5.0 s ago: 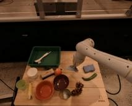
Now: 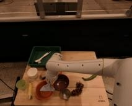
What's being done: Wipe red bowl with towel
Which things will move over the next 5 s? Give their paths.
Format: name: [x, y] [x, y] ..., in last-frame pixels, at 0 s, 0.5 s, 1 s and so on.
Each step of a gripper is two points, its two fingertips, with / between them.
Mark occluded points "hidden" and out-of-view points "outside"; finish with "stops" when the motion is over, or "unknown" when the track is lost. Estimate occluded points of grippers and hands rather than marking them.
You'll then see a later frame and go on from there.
blue-gray towel: [47, 88] [47, 89] [46, 90] [46, 90] [45, 91] [45, 92] [44, 92] [43, 93] stops
robot's right gripper: [50, 84]/[49, 84] [48, 86]/[47, 85] [47, 87]/[45, 87] [46, 88]/[44, 87] [45, 89]/[44, 88] [45, 90]/[43, 89] stops

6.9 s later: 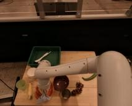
blue-gray towel: [43, 98] [49, 97] [47, 93] [40, 93] [40, 99] [47, 100] [48, 93] [44, 90] [43, 95] [44, 97] [46, 95]
robot's right gripper: [46, 95]/[44, 95] [50, 92]/[49, 92] [48, 88]/[47, 88] [41, 89]/[39, 89] [40, 96]/[39, 96] [49, 96]/[47, 96] [50, 88]/[49, 88] [44, 87]/[43, 87] [40, 92]/[39, 92] [45, 94]/[43, 94] [48, 89]/[47, 90]

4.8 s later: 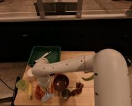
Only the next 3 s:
blue-gray towel: [47, 97] [45, 93] [43, 89] stops
robot's right gripper: [48, 93]/[46, 93] [48, 86]/[47, 86] [43, 86]/[42, 86] stops

